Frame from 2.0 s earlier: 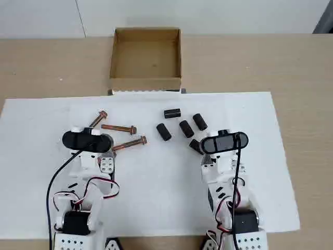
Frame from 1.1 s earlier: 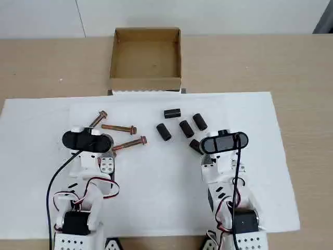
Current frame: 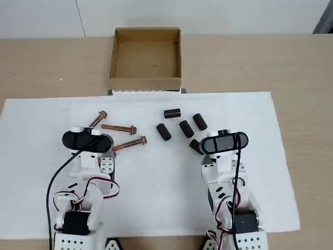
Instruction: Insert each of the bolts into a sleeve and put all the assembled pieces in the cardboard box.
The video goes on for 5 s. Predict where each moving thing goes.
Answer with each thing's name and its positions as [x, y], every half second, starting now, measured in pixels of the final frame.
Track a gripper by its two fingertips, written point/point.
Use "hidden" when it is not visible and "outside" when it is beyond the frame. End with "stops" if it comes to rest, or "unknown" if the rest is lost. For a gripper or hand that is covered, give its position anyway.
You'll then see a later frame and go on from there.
left gripper: [104, 136]/[108, 136] [110, 137]/[113, 138] [97, 140]/[101, 141] [76, 137]/[81, 138] [75, 134]/[79, 134] [77, 130]/[82, 130] [82, 132]/[87, 133] [84, 133]/[88, 134] [85, 134]/[89, 135] stops
right gripper: [206, 141]/[210, 140] [206, 141]/[210, 140] [206, 141]/[210, 140] [209, 139]/[214, 139] [214, 130]/[218, 130] [218, 119]/[223, 118] [214, 108]/[221, 106] [192, 117]/[207, 111] [192, 124]/[208, 117] [193, 124]/[206, 119] [194, 122]/[205, 117]

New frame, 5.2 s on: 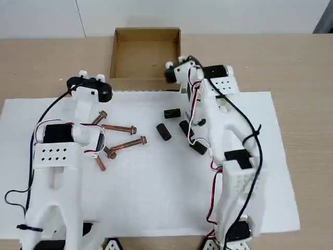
black sleeve: [199, 118] [210, 116] [222, 115] [222, 116] [222, 119] [222, 122] hidden hidden [224, 143] [197, 148] [180, 151]
copper-coloured bolt: [130, 144] [130, 144] [130, 144] [130, 144] hidden hidden hidden hidden hidden [138, 133] [137, 136]
left gripper: [85, 135]/[90, 136] [100, 128]/[106, 132] [117, 127]/[126, 137] [122, 132]/[132, 145] [124, 132]/[132, 143] [126, 133]/[131, 141] [127, 130]/[131, 136] [129, 132]/[134, 136] [132, 133]/[139, 136] [136, 128]/[145, 131] [131, 129]/[141, 129]
right gripper: [194, 120]/[204, 116] [205, 117]/[216, 113] [216, 116]/[227, 113] [216, 117]/[227, 114] [216, 120]/[227, 117] [216, 123]/[227, 120] [218, 113]/[230, 110] [221, 128]/[233, 126] [219, 145]/[230, 144] [193, 150]/[203, 146] [176, 156]/[187, 150]

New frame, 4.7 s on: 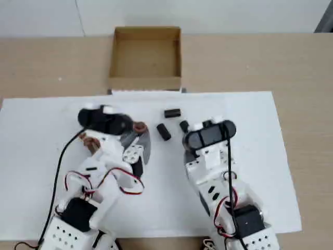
black sleeve: [190, 145] [174, 156] [163, 162] [162, 161] [162, 161] [163, 160] [162, 159] hidden hidden hidden [184, 105]
copper-coloured bolt: [137, 134] [136, 137] [138, 140] [146, 142] [151, 147] [156, 154] [160, 158] [161, 160] [171, 155] hidden [184, 104]
left gripper: [134, 129]/[145, 130] [128, 129]/[139, 129] [128, 130]/[138, 128] [134, 131]/[146, 130] [139, 136]/[151, 135] [144, 145]/[155, 145] [147, 148]/[158, 152] [142, 141]/[164, 149] [122, 132]/[139, 138] [104, 133]/[109, 133] [104, 136]/[108, 137]
right gripper: [186, 149]/[197, 144] [169, 160]/[180, 154] [159, 167]/[170, 160] [158, 166]/[169, 159] [158, 166]/[168, 158] [158, 166]/[168, 158] [157, 165]/[168, 157] [157, 165]/[168, 157] [166, 159]/[177, 152] [182, 150]/[193, 145] [182, 123]/[194, 120]

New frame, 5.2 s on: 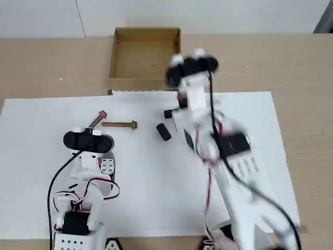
black sleeve: [184, 105] [165, 67] hidden hidden hidden hidden [165, 71] stops
copper-coloured bolt: [184, 104] [165, 67] hidden hidden hidden hidden [165, 69] stops
right gripper: [179, 108]/[190, 104] [159, 69]/[171, 65] [158, 65]/[168, 59] [159, 69]/[171, 63] [161, 70]/[177, 62] [166, 73]/[182, 67] [174, 107]/[190, 99] [183, 143]/[197, 133] [191, 151]/[203, 139] [195, 152]/[202, 143] [194, 143]/[202, 135]

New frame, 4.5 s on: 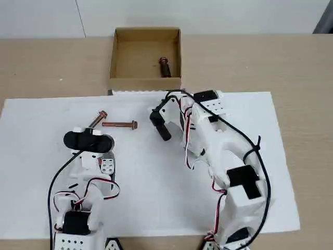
black sleeve: [198, 148] hidden hidden hidden [226, 158] [228, 155] [227, 159] stops
left gripper: [105, 136]/[108, 137] [105, 136]/[108, 137] [105, 136]/[108, 137] [105, 136]/[108, 137] [88, 130]/[93, 131] [81, 122]/[86, 122] [91, 111]/[96, 112] [102, 110]/[110, 122] [108, 112]/[115, 123] [114, 114]/[119, 125] [120, 116]/[124, 127]
right gripper: [195, 152]/[202, 143] [194, 143]/[202, 135] [193, 135]/[201, 127] [208, 152]/[217, 145] [222, 161]/[233, 157] [223, 158]/[234, 155] [222, 162]/[233, 158] stops

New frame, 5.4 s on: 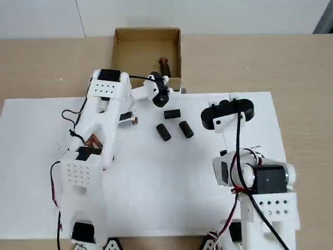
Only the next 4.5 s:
black sleeve: [225, 158] [225, 158] [227, 154] [230, 147] [227, 132] [202, 132] [177, 132] [168, 146] [165, 151] [163, 152]
copper-coloured bolt: [120, 122] [124, 121] hidden [128, 94] [116, 129] [117, 127] [117, 136] [122, 141] [125, 136] [134, 134]
left gripper: [121, 119]/[123, 126] [125, 118]/[127, 124] [128, 100]/[132, 106] [126, 89]/[133, 93] [114, 122]/[123, 125] [114, 121]/[124, 123] [112, 132]/[124, 132] [112, 134]/[124, 131] [112, 130]/[124, 126] [121, 128]/[133, 123]
right gripper: [220, 161]/[232, 157] [220, 161]/[232, 157] [222, 157]/[234, 154] [224, 151]/[236, 148] [222, 136]/[234, 135] [196, 136]/[208, 135] [172, 137]/[184, 134] [163, 150]/[174, 146] [160, 155]/[171, 150] [158, 156]/[169, 150]

